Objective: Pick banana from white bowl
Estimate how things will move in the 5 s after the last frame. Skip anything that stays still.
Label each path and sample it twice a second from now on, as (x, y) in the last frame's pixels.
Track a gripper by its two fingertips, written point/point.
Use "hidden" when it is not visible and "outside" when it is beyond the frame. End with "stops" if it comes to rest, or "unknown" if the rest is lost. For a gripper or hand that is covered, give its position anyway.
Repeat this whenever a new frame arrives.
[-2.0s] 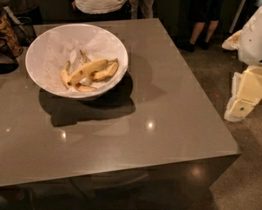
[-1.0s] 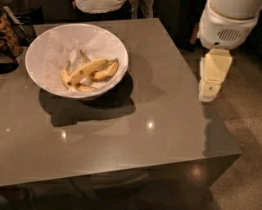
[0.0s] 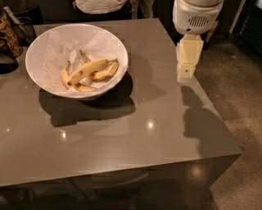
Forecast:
robot gripper: (183, 81)/(180, 24) (174, 69)/(168, 14) (169, 62)/(161, 8) (159, 57)/(151, 6) (149, 55)/(140, 5) (141, 53)/(129, 4) (137, 52)/(123, 4) (136, 55)/(111, 6) (131, 56)/(106, 13) (126, 56)/(104, 20) (121, 55)/(102, 27)

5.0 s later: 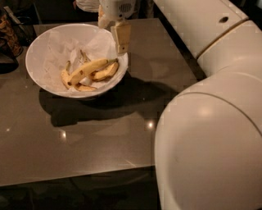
robot gripper: (121, 55)/(102, 27) (119, 57)/(101, 33) (116, 59)/(101, 38) (115, 60)/(100, 41) (112, 59)/(98, 41) (107, 62)/(94, 44) (102, 65)/(90, 47) (101, 66)/(89, 48) (101, 66)/(89, 48) (100, 66)/(88, 48) (101, 75)/(87, 57)

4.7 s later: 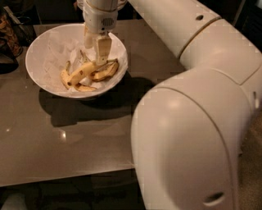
robot gripper: (100, 66)/(88, 48) (101, 80)/(87, 62) (104, 86)/(86, 66) (111, 86)/(85, 58) (116, 81)/(84, 44) (118, 77)/(82, 36) (115, 73)/(79, 34) (112, 69)/(75, 33) (107, 70)/(71, 36) (102, 72)/(68, 43) (97, 74)/(69, 50)

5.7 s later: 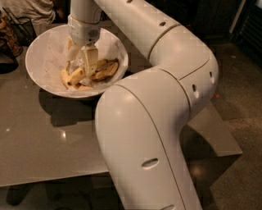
yellow banana with brown spots: (88, 69) (88, 69) (88, 69) (87, 69) (87, 69) (87, 69) (87, 69) (82, 64) (79, 62) (79, 62) (78, 63)
robot gripper: (90, 77)/(71, 60) (90, 78)/(71, 61) (91, 80)/(73, 64) (92, 82)/(75, 67) (89, 80)/(78, 68) (87, 80)/(79, 69) (86, 79)/(79, 69) (81, 74)/(74, 64) (78, 73)/(71, 62) (78, 74)/(70, 63) (77, 75)/(69, 65)

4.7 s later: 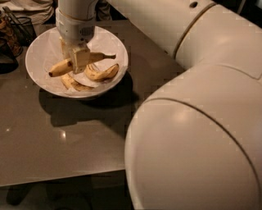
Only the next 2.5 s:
yellow banana with brown spots: (79, 62) (77, 64) (75, 74) (75, 78) (74, 87) (72, 94)
robot gripper: (78, 74)/(70, 64) (76, 76)/(68, 65) (73, 87)/(65, 75) (74, 92)/(65, 79) (73, 101)/(64, 87) (72, 109)/(63, 94)

